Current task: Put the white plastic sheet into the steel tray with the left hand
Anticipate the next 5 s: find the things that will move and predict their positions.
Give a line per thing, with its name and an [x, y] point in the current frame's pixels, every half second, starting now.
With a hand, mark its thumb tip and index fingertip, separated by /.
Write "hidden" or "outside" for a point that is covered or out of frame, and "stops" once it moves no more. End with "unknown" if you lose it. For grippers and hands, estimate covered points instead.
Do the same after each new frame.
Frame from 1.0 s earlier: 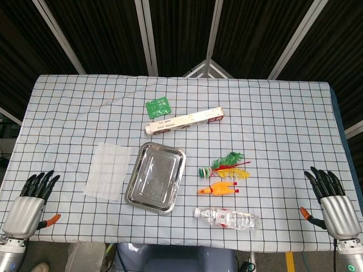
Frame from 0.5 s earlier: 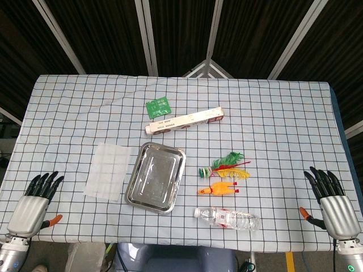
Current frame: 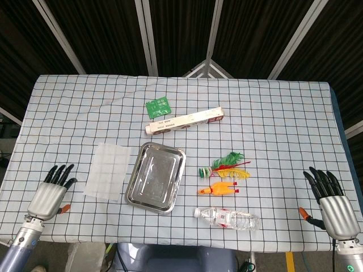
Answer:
white plastic sheet: [107, 172] [107, 172] [110, 170] [111, 170] [114, 160] [144, 170] [157, 179] [159, 180] [156, 178] stops
left robot hand: [70, 206]/[76, 181] [83, 198]/[90, 178] [90, 194]/[94, 181] [94, 191]/[96, 186] [99, 169]/[100, 166] [127, 160]/[128, 157] [142, 185]/[144, 181] [144, 197]/[147, 192] [136, 197]/[147, 184] [125, 198]/[145, 171] [120, 198]/[137, 167]

